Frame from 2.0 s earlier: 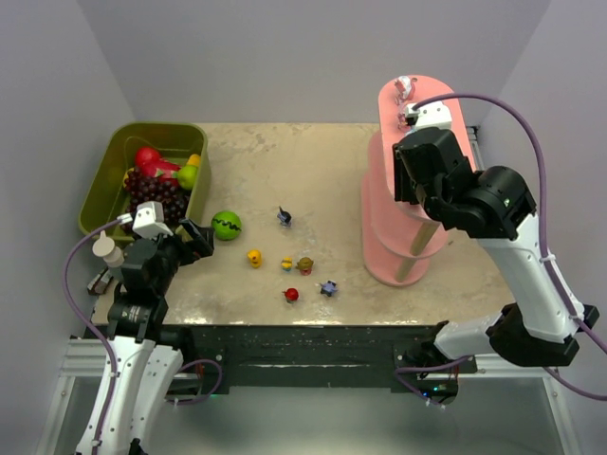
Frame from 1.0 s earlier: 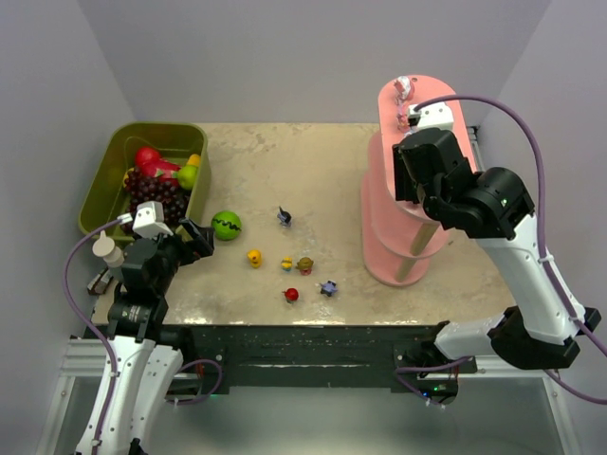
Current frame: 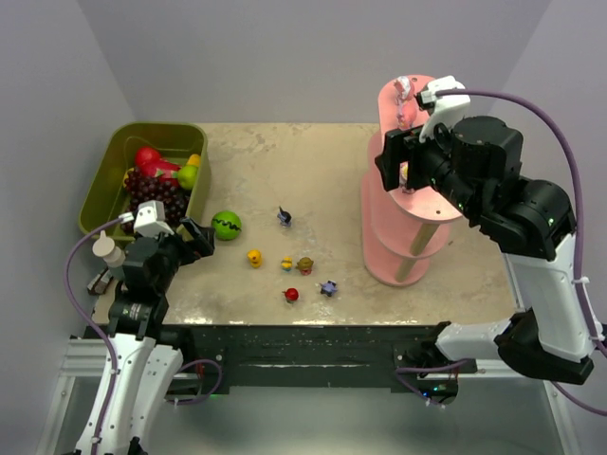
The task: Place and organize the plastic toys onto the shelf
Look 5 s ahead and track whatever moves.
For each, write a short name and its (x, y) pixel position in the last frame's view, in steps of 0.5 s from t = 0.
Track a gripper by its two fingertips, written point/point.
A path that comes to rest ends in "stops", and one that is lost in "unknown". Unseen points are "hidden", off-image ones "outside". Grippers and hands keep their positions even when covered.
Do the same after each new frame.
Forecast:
robot's right gripper: (379, 155)/(414, 144) (380, 160)/(384, 159) (383, 164)/(383, 164) (388, 168)/(388, 168) (394, 170)/(394, 170) (398, 172)/(398, 172) (388, 167)/(388, 167) (406, 147)/(434, 144) (395, 164)/(431, 158) (396, 167)/(427, 162) (406, 167)/(426, 164)

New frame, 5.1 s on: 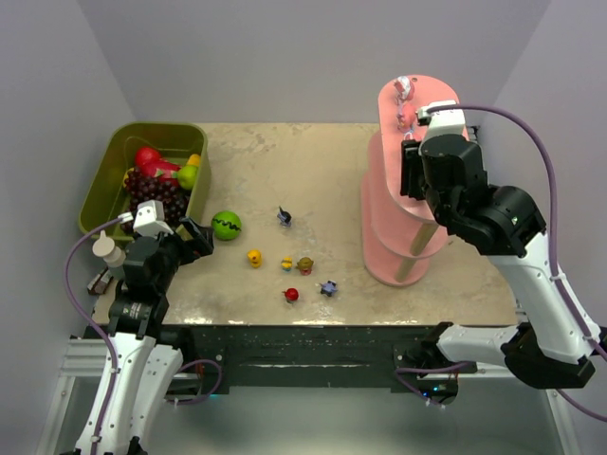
robot's left gripper: (180, 235)/(211, 226) (181, 235)/(211, 226) (181, 235)/(212, 227) (181, 235)/(212, 227) (181, 235)/(212, 227) (181, 235)/(212, 227) (181, 235)/(212, 227) (182, 236)/(212, 227) (207, 233)/(234, 231) (250, 249)/(271, 257) (276, 275)/(297, 290)
robot's right gripper: (408, 167)/(428, 165) (410, 164)/(430, 164) (412, 164)/(436, 165) (404, 168)/(438, 168) (408, 171)/(437, 170) (404, 176)/(430, 174) (408, 177)/(433, 175) (422, 155)/(454, 155) (347, 147)/(374, 130) (317, 172)/(337, 150) (335, 169)/(358, 150)

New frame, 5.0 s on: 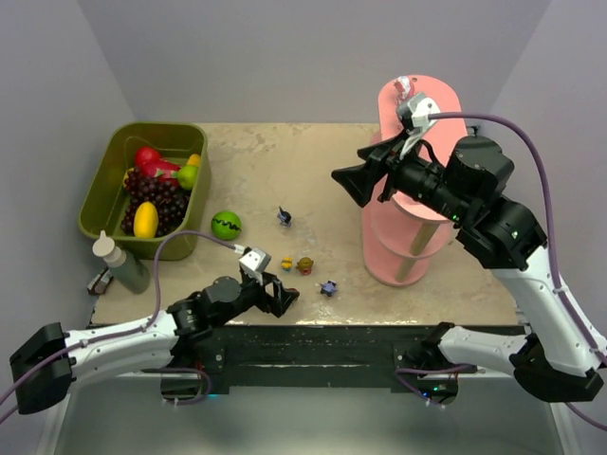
red-haired figurine: (290, 296) (290, 296) (290, 296) (291, 295) (294, 293) (327, 282) (351, 274) (368, 267) (379, 260) stops
robot's left gripper: (276, 275)/(297, 290) (279, 278)/(297, 290) (283, 285)/(297, 296) (288, 287)/(296, 294) (291, 286)/(299, 293) (315, 274)/(322, 283) (358, 262)/(363, 272) (371, 257)/(374, 266) (380, 254)/(383, 263) (378, 251)/(381, 261) (377, 249)/(383, 263)
robot's right gripper: (335, 169)/(358, 151) (368, 179)/(394, 163) (372, 179)/(398, 163) (380, 180)/(406, 164) (387, 181)/(414, 165) (394, 181)/(422, 166) (394, 181)/(422, 166) (388, 180)/(416, 165) (389, 178)/(418, 164) (393, 178)/(422, 164) (398, 178)/(428, 164)

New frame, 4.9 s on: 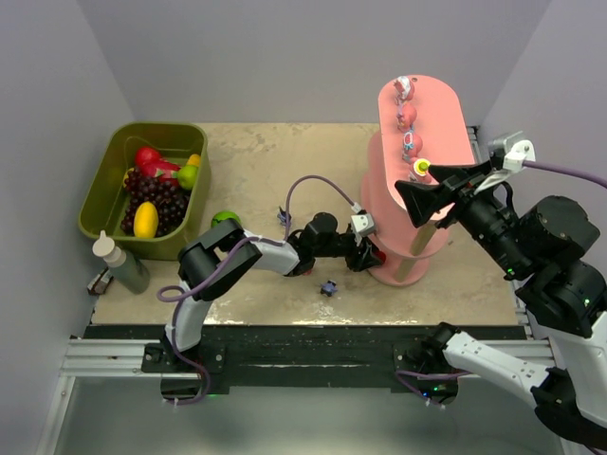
robot's left gripper: (378, 250)/(382, 262) (374, 248)/(382, 267) (351, 237)/(364, 259) (301, 226)/(327, 242) (281, 254)/(301, 256) (279, 256)/(293, 257) (278, 260)/(293, 261) (278, 261)/(293, 263) (284, 255)/(297, 256) stops
robot's right gripper: (397, 177)/(426, 164) (402, 179)/(432, 165) (394, 181)/(422, 163) (414, 150)/(444, 127) (387, 153)/(416, 144) (391, 161)/(420, 153) (392, 161)/(421, 154) stops

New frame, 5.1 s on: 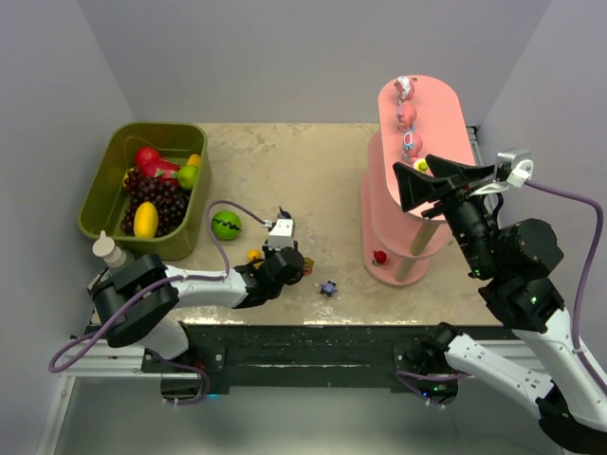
robot's left gripper: (285, 256)/(295, 256) (284, 252)/(294, 254) (313, 217)/(322, 221) (344, 214)/(350, 221) (369, 216)/(372, 225) (370, 226)/(372, 236) (371, 229)/(372, 238) (372, 229)/(373, 239) (372, 227)/(374, 242) (363, 219)/(370, 242) (358, 217)/(368, 239)
robot's right gripper: (395, 160)/(425, 153) (396, 160)/(425, 153) (401, 161)/(430, 155) (409, 162)/(439, 156) stops

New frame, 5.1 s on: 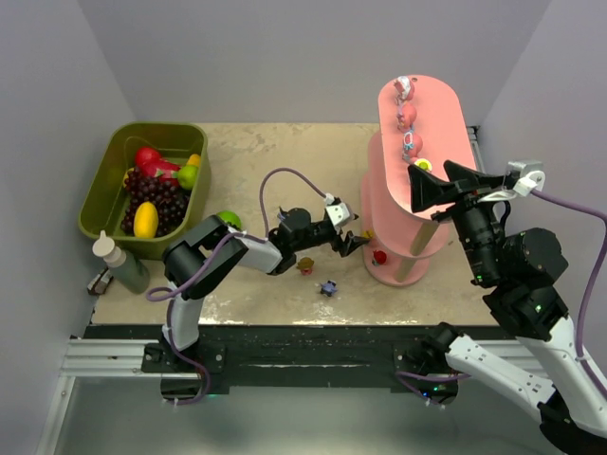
robot's left gripper: (358, 217)/(369, 238) (360, 219)/(370, 237) (364, 221)/(372, 235) (365, 225)/(371, 237) (369, 227)/(373, 236) (377, 229)/(380, 237) (377, 227)/(381, 243) (371, 224)/(378, 243) (357, 214)/(368, 231) (316, 215)/(335, 225) (303, 238)/(325, 244)
robot's right gripper: (410, 162)/(443, 158) (410, 162)/(443, 159) (413, 163)/(445, 159) (413, 163)/(445, 159) (413, 163)/(446, 159) (413, 162)/(446, 159) (413, 162)/(446, 159) (413, 162)/(446, 159) (413, 162)/(446, 159) (400, 163)/(433, 160) (417, 153)/(448, 145)

